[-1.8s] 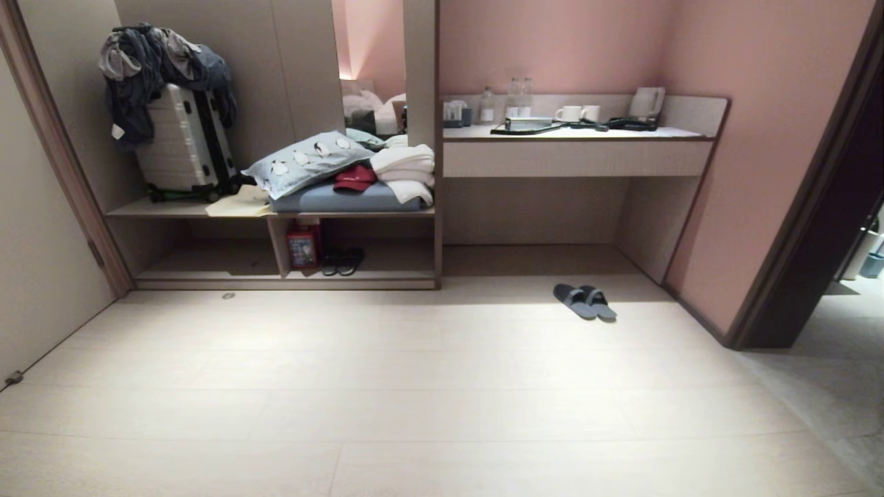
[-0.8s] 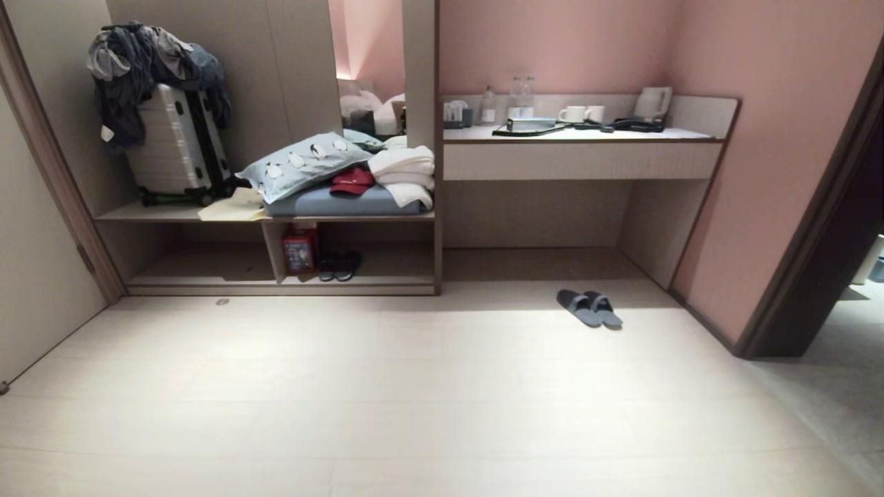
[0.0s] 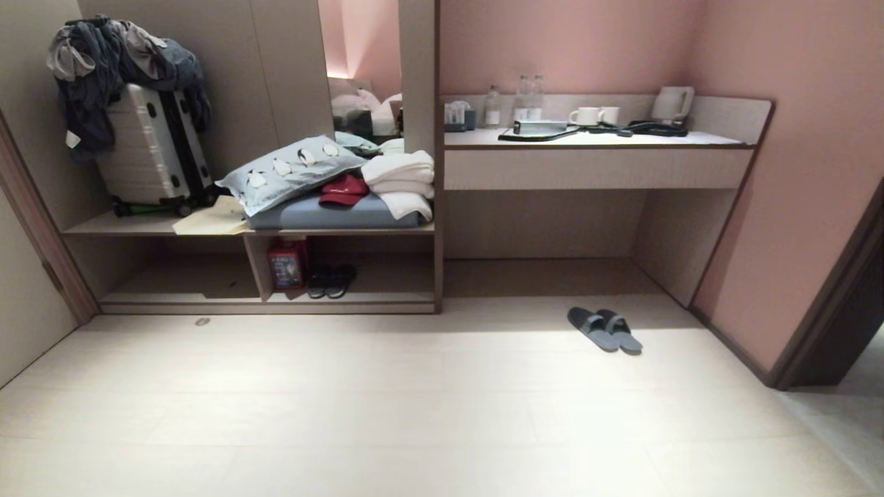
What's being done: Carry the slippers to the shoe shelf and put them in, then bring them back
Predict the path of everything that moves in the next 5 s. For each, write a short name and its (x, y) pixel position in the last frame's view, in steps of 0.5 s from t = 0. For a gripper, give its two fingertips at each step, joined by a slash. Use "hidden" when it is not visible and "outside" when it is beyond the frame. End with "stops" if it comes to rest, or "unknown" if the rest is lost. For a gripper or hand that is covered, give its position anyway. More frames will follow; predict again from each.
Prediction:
grey slipper: (593, 329) (603, 345) (615, 363) (629, 385) (643, 407) (659, 433) (675, 459) (675, 475) (656, 478) (631, 480) (596, 480)
grey slipper: (619, 331) (631, 346) (644, 364) (660, 387) (677, 409) (695, 436) (714, 462) (715, 478) (697, 480) (672, 482) (639, 484)

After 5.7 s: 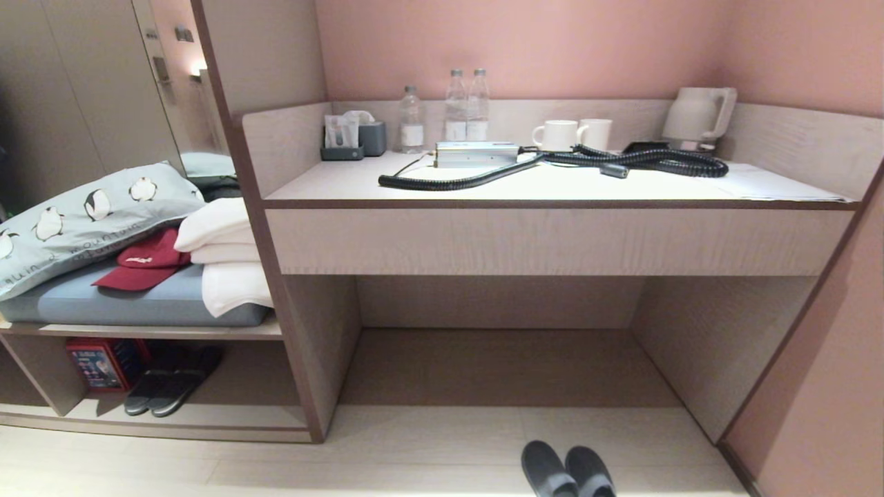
grey slipper: (551, 482) (550, 479) (554, 464) (553, 437) (552, 406) (556, 387) (559, 367) (564, 349) (571, 330) (579, 313) (589, 295)
grey slipper: (594, 486) (593, 484) (595, 471) (594, 445) (594, 415) (598, 395) (602, 376) (609, 357) (617, 340) (628, 323) (642, 305)

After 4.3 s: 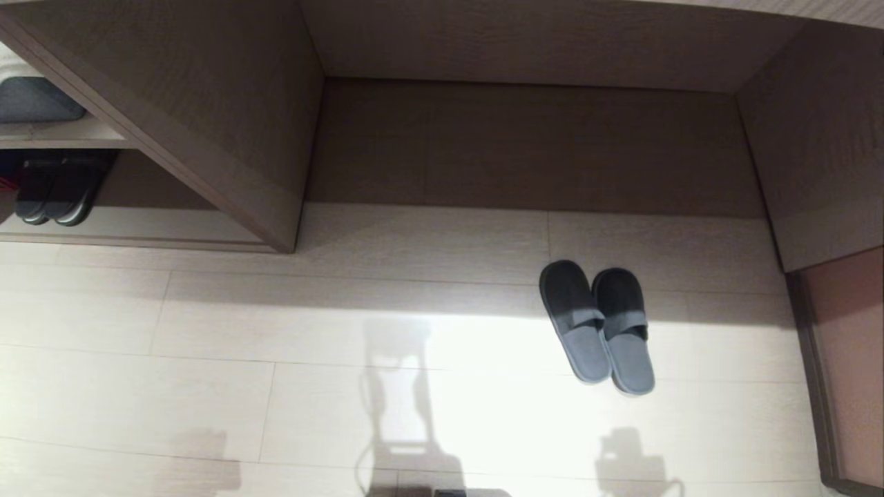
grey slipper: (575, 322) (584, 304) (595, 285) (614, 267) (634, 248) (648, 235) (652, 233) (652, 233) (652, 233) (649, 233) (657, 232)
grey slipper: (623, 331) (635, 313) (651, 296) (675, 279) (701, 262) (718, 251) (722, 249) (722, 248) (722, 248) (723, 246) (733, 240)
robot's right gripper: outside outside outside outside outside outside (759, 362)/(768, 361) (690, 311)/(738, 302) (678, 288)/(742, 275) (669, 259)/(737, 249) (669, 233)/(720, 225)

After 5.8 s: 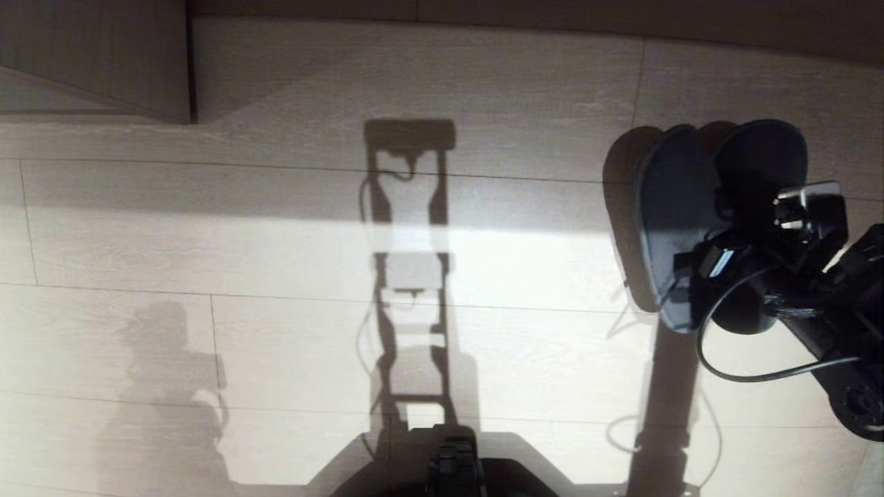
grey slipper: (678, 228) hidden hidden hidden (856, 486) stops
robot's right gripper: (708, 213)/(711, 212) (811, 221)/(815, 220) outside outside outside outside stops

